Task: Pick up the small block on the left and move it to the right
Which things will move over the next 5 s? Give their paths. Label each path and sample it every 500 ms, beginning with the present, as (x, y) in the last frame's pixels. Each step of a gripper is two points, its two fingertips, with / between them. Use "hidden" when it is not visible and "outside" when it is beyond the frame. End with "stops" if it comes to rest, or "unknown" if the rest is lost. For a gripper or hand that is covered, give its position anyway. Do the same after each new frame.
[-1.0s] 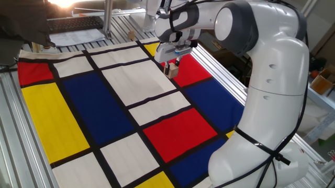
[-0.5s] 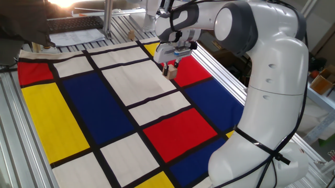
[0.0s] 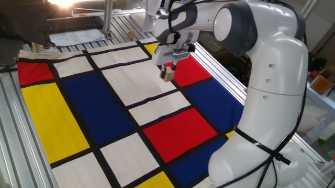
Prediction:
small wooden block: (167, 74) (159, 76) (152, 79) (146, 86) (137, 95) (132, 97) (129, 98) (125, 99) (124, 100) stops
robot gripper: (162, 77)/(173, 70) (154, 79)/(165, 73) (147, 82)/(158, 76) (140, 89)/(152, 83) (131, 98)/(143, 93) (125, 100)/(139, 95) (122, 100)/(135, 95) (118, 102)/(131, 96) (117, 103)/(130, 97) stops

